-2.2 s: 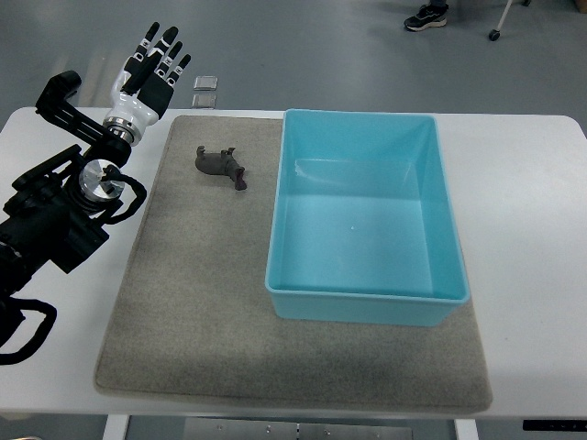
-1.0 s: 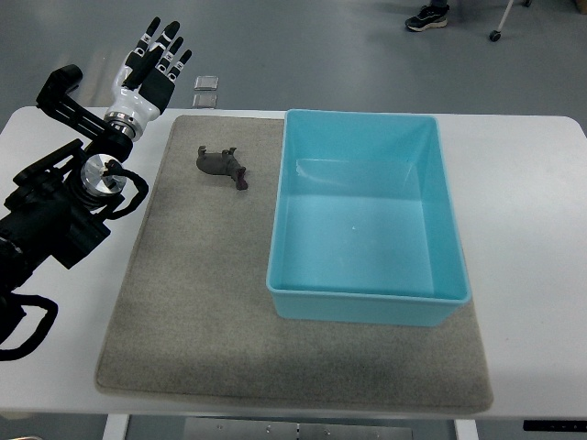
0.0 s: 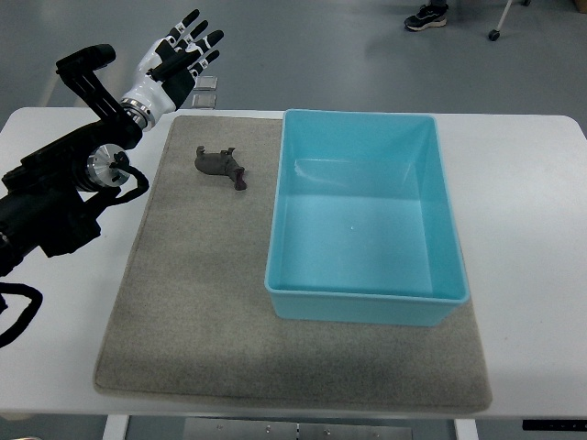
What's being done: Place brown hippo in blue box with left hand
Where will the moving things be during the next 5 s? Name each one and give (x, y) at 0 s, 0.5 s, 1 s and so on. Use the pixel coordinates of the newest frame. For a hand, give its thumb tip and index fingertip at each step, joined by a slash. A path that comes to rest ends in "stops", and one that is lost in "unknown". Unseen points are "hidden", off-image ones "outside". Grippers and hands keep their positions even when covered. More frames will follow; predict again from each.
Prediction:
brown toy hippo: (222, 166) (222, 166) (222, 166) (222, 166) (222, 166) (222, 166) (221, 167) (217, 170) (212, 174) (218, 161) (237, 122)
black and white robot hand: (222, 33)/(197, 11) (240, 64)/(222, 12) (235, 131)/(245, 65) (218, 164)/(250, 107) (209, 182)/(250, 130) (207, 191)/(248, 141) (206, 196)/(245, 151) (208, 192)/(238, 162) (211, 181)/(228, 170) (218, 168)/(234, 156) (235, 128)/(253, 115)

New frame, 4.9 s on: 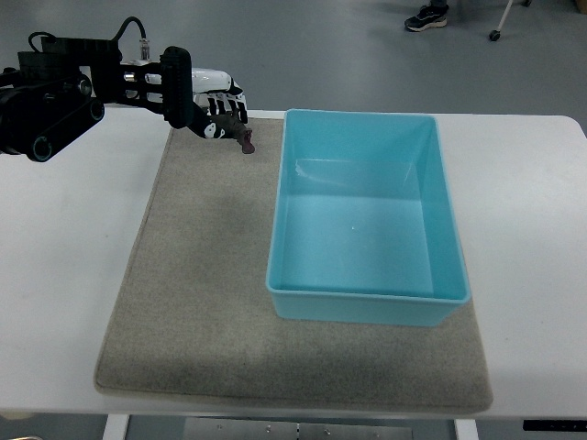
brown toy hippo: (230, 127) (262, 101) (314, 121) (333, 155) (343, 181) (340, 214) (337, 229) stops
black and white robot hand: (228, 134)/(246, 121) (259, 108)/(278, 95) (312, 130)/(335, 115) (331, 164)/(355, 150) (341, 190)/(364, 177) (337, 202)/(373, 176) (321, 180)/(362, 139) (302, 141)/(340, 87) (274, 101)/(287, 37) (249, 63)/(230, 3) (221, 34)/(188, 0)

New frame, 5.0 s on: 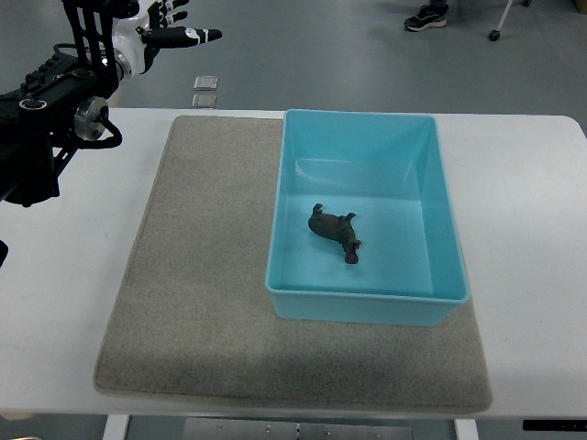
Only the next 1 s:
black and white robot hand: (221, 34)/(188, 0) (211, 30)/(180, 10) (195, 12)/(169, 3)

